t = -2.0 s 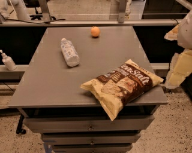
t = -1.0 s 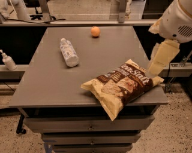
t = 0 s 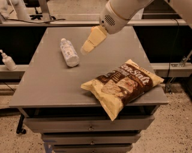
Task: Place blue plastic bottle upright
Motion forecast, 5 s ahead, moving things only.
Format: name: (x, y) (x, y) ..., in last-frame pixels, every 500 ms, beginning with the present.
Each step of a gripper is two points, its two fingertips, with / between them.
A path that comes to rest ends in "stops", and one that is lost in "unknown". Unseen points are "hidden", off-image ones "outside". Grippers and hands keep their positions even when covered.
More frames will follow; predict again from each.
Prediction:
clear plastic water bottle: (70, 53) (70, 53) (70, 53) (70, 53) (70, 53) (70, 53) (70, 53) (70, 53) (71, 53) (72, 46) (73, 43)
robot gripper: (83, 53)/(105, 19) (79, 50)/(105, 21) (78, 49)/(106, 22) (68, 47)/(102, 28) (60, 46)/(95, 34) (54, 47)/(88, 37) (50, 49)/(84, 39) (54, 51)/(78, 41) (61, 51)/(75, 43) (61, 43)/(76, 36) (62, 39)/(76, 32)

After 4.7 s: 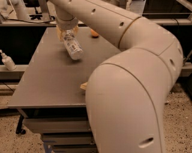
clear plastic water bottle: (72, 44) (73, 42) (74, 39) (75, 38) (71, 37) (67, 33) (65, 27) (63, 22) (61, 18) (63, 17) (66, 17)
robot gripper: (61, 41)/(76, 34) (63, 38)/(76, 31) (65, 34)/(76, 27) (65, 34)/(76, 26) (61, 33)/(72, 25) (56, 29)/(68, 21) (54, 22)/(65, 15) (52, 16)/(64, 9) (50, 10)/(62, 4) (53, 9)/(65, 3) (57, 10)/(69, 4)

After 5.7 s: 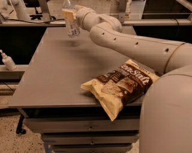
clear plastic water bottle: (71, 18) (67, 24) (63, 28) (63, 29) stops
robot gripper: (62, 11)/(75, 7) (59, 19)/(72, 14) (55, 23)/(69, 19) (55, 25)/(69, 20) (55, 26)/(69, 21) (47, 29)/(79, 24) (45, 30)/(83, 25) (54, 25)/(92, 15) (62, 22)/(101, 9) (67, 21)/(105, 5) (64, 19)/(102, 2)

